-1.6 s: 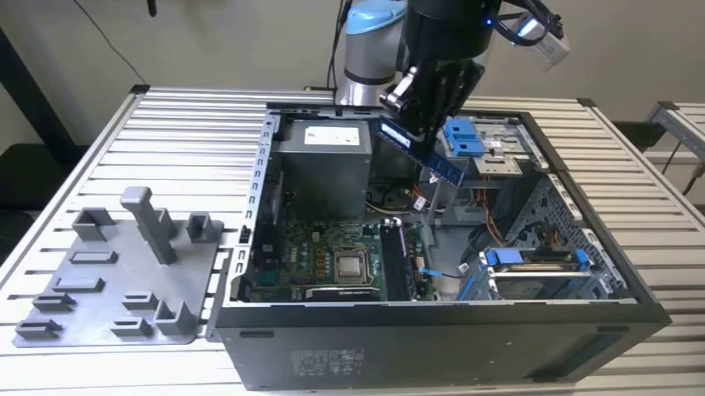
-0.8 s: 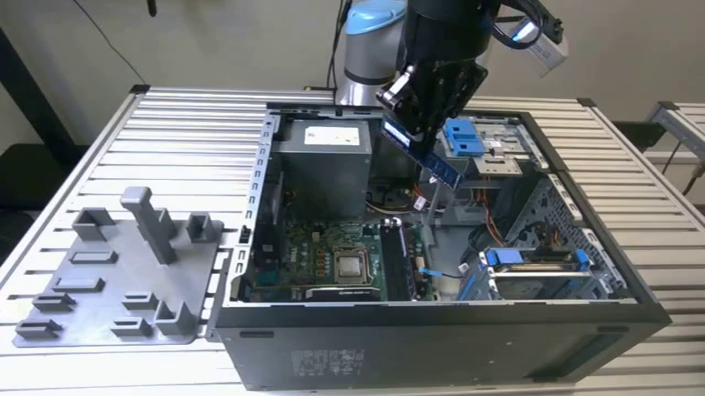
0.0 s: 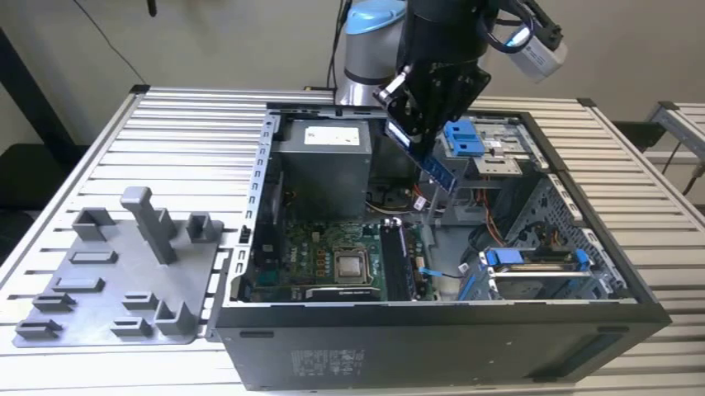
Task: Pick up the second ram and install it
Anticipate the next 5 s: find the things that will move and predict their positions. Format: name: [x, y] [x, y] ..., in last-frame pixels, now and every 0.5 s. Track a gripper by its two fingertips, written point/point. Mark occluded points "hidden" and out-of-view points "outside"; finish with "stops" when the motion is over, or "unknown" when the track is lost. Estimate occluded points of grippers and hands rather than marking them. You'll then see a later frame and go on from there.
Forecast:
black RAM stick: [421, 155] [421, 156] [420, 158] [419, 160] [419, 163] [419, 165] [417, 168] stops

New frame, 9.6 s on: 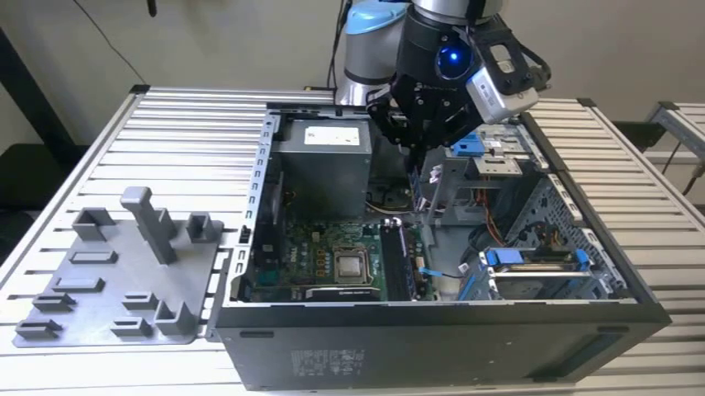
black RAM stick: [414, 176] [415, 178] [415, 180] [416, 183] [416, 187] [416, 190] [416, 194] [415, 198] [415, 201] stops
gripper: [414, 168]/[411, 168] [415, 171]/[412, 171] [415, 171]/[412, 171] [415, 175]/[412, 175] [416, 179]/[412, 179] [416, 182]/[413, 182] [416, 186]/[413, 185] [416, 189]/[413, 189] [415, 192]/[412, 192] stops

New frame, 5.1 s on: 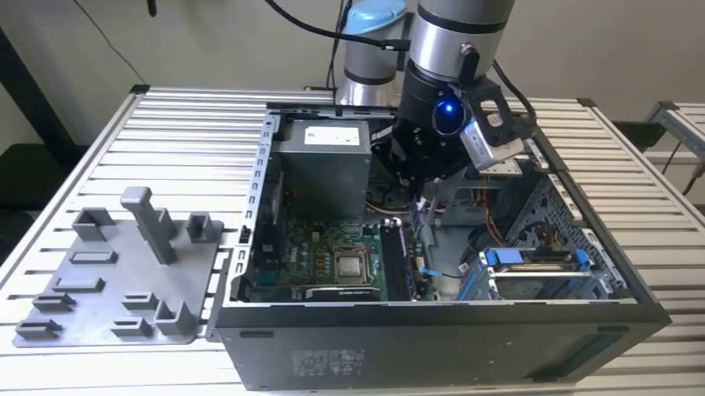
black RAM stick: [414, 206] [413, 208] [413, 209] [413, 209] [413, 209] [411, 211] [409, 214] [407, 218] [405, 222] [403, 227] [401, 233]
gripper: [414, 196]/[411, 196] [413, 198]/[411, 198] [413, 199]/[410, 199] [413, 199]/[410, 199] [413, 200]/[410, 200] [412, 202]/[409, 202] [410, 207]/[408, 207] [410, 210]/[407, 210] [408, 214]/[405, 214] [406, 220]/[403, 220] [403, 227]/[401, 227]

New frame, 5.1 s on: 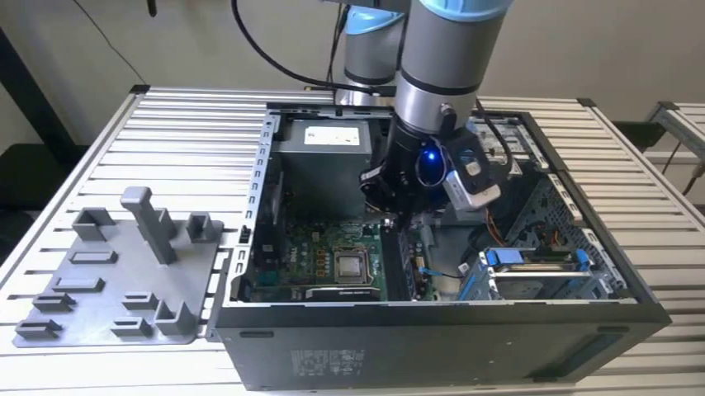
black RAM stick: [401, 234] [399, 240] [397, 244] [395, 247] [394, 250] [393, 253] [391, 256] [392, 257] stops
gripper: [403, 228]/[400, 228] [402, 233]/[399, 233] [400, 237]/[398, 237] [398, 242]/[395, 242] [397, 246]/[394, 246] [396, 249]/[393, 249] [395, 251]/[392, 251] [395, 255]/[392, 255] stops

